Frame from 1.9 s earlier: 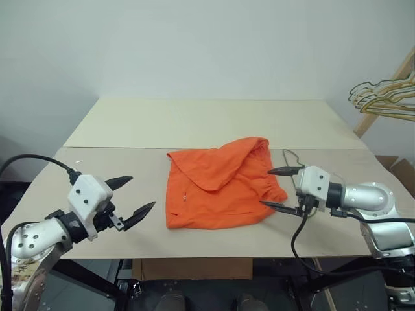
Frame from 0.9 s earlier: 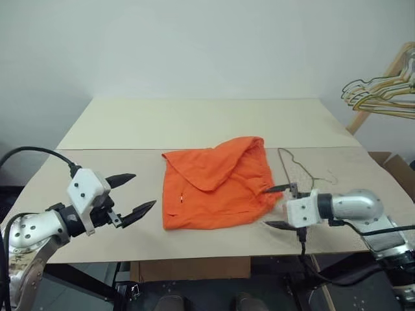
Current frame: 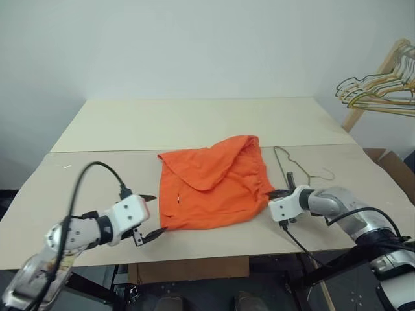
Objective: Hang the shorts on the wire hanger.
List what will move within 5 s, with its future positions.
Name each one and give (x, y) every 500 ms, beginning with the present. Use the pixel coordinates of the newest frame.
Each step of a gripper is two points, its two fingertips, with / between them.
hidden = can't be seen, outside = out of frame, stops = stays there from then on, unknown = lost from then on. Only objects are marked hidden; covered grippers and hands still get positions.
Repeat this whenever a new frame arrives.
orange shorts: (213, 186) (207, 182) (200, 187) (209, 109) (213, 75) (197, 159) (191, 189) (187, 204) (191, 212) stops
olive green wire hanger: (295, 179) (290, 178) (289, 176) (290, 174) (286, 172) (274, 171) (275, 172) (277, 173) (285, 176) (288, 175) (274, 157)
left gripper: (157, 198)/(167, 227) (163, 218)/(165, 224) (150, 223)/(150, 225) (144, 100)/(145, 103) (149, 46)/(150, 49) (153, 192)/(153, 195) (147, 249)/(147, 254) (146, 277)/(147, 284) (131, 225)/(130, 261) (169, 168)/(178, 202) (180, 140)/(193, 171)
right gripper: (266, 194)/(268, 198) (261, 186)/(263, 190) (260, 194)/(261, 198) (274, 103)/(274, 107) (278, 65)/(277, 69) (254, 161)/(255, 165) (254, 196)/(255, 201) (256, 210)/(257, 214) (273, 191)/(270, 214) (296, 177)/(289, 197) (295, 157)/(290, 170)

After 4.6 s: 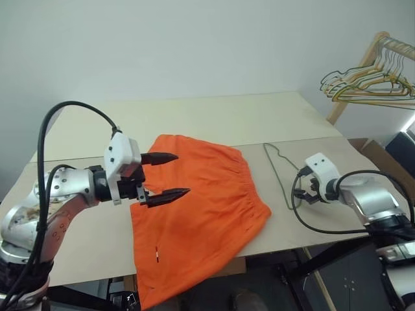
orange shorts: (193, 213) (191, 214) (188, 215) (184, 215) (181, 216) (179, 217) (181, 216) (189, 214) (190, 213) (195, 213) (194, 213)
olive green wire hanger: (289, 175) (271, 153) (253, 131) (238, 126) (231, 123) (224, 125) (219, 138) (223, 143) (246, 163) (300, 185) (293, 190)
left gripper: (179, 157)/(191, 189) (180, 136)/(194, 166) (181, 115)/(197, 143) (185, 121)/(198, 143) (192, 143)/(197, 152) (191, 156)/(191, 159) (181, 162)/(182, 165) (185, 165)/(185, 168) (173, 140)/(177, 161) (187, 149)/(196, 181) (189, 151)/(198, 182)
right gripper: (300, 175)/(292, 193) (294, 153)/(289, 164) (288, 130)/(287, 136) (280, 120)/(279, 123) (274, 115)/(273, 118) (272, 112)/(267, 126) (267, 125)/(261, 150) (251, 154)/(250, 157) (274, 185)/(273, 188) (305, 214)/(304, 217) (298, 220)/(297, 223)

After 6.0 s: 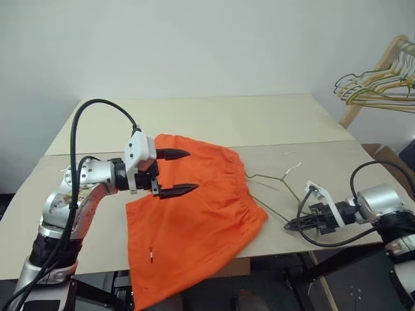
orange shorts: (189, 214) (185, 216) (182, 216) (180, 216) (179, 214) (175, 214) (179, 205) (180, 202) (172, 208) (165, 214) (164, 214)
olive green wire hanger: (278, 196) (266, 192) (259, 187) (259, 191) (251, 184) (244, 181) (243, 157) (231, 128) (217, 133) (204, 139) (204, 134)
left gripper: (191, 154)/(199, 186) (190, 155)/(198, 187) (189, 156)/(197, 188) (189, 158)/(197, 191) (191, 162)/(198, 195) (190, 165)/(198, 198) (188, 156)/(195, 189) (176, 121)/(183, 152) (175, 138)/(180, 155) (174, 154)/(176, 157) (174, 152)/(175, 154)
right gripper: (285, 225)/(284, 228) (274, 219)/(273, 221) (266, 212)/(266, 215) (268, 218)/(268, 221) (257, 209)/(256, 211) (248, 205)/(247, 208) (246, 182)/(245, 185) (254, 160)/(253, 163) (247, 161)/(246, 164) (241, 162)/(239, 165) (247, 168)/(240, 176)

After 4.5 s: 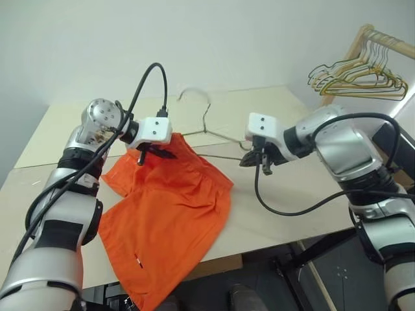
orange shorts: (165, 214) (164, 214) (165, 213) (165, 213) (193, 214) (200, 215) stops
olive green wire hanger: (204, 139) (204, 134) (206, 126) (205, 126) (196, 152) (197, 154) (195, 155) (195, 154) (194, 157) (194, 164) (194, 171)
left gripper: (174, 154)/(176, 157) (174, 152)/(175, 154) (174, 150)/(175, 153) (172, 152)/(174, 154) (163, 171)/(165, 174) (166, 175)/(167, 177) (165, 174)/(166, 177) (165, 175)/(166, 177) (165, 177)/(166, 180) (165, 179)/(166, 182) (165, 184)/(166, 187)
right gripper: (241, 162)/(239, 165) (247, 168)/(240, 176) (255, 177)/(241, 189) (217, 192)/(217, 194) (245, 174)/(244, 177) (253, 174)/(253, 177) (256, 174)/(256, 176) stops

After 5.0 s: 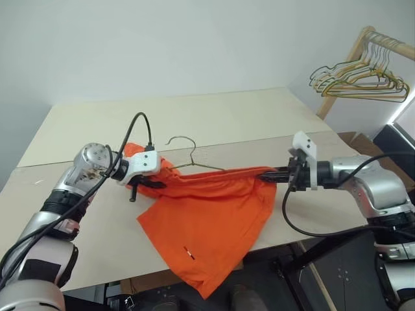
orange shorts: (202, 215) (202, 212) (202, 210) (208, 209) (213, 211) (228, 213) (279, 187) (342, 163) (363, 176) (376, 191) (369, 197)
olive green wire hanger: (194, 171) (196, 166) (197, 162) (204, 159) (215, 157) (245, 154) (326, 142) (406, 115) hidden hidden hidden
left gripper: (165, 184)/(166, 187) (165, 179)/(167, 181) (166, 174)/(167, 176) (169, 166)/(171, 173) (173, 152)/(175, 169) (170, 121)/(175, 150) (194, 87)/(209, 106) (202, 97)/(217, 116) (203, 98)/(217, 118) (204, 100)/(219, 121) (192, 109)/(207, 131)
right gripper: (257, 175)/(257, 178) (250, 167)/(247, 178) (242, 158)/(238, 179) (241, 162)/(236, 182) (249, 179)/(247, 190) (267, 196)/(266, 199) (320, 181)/(320, 185) (378, 155)/(377, 159) outside outside outside

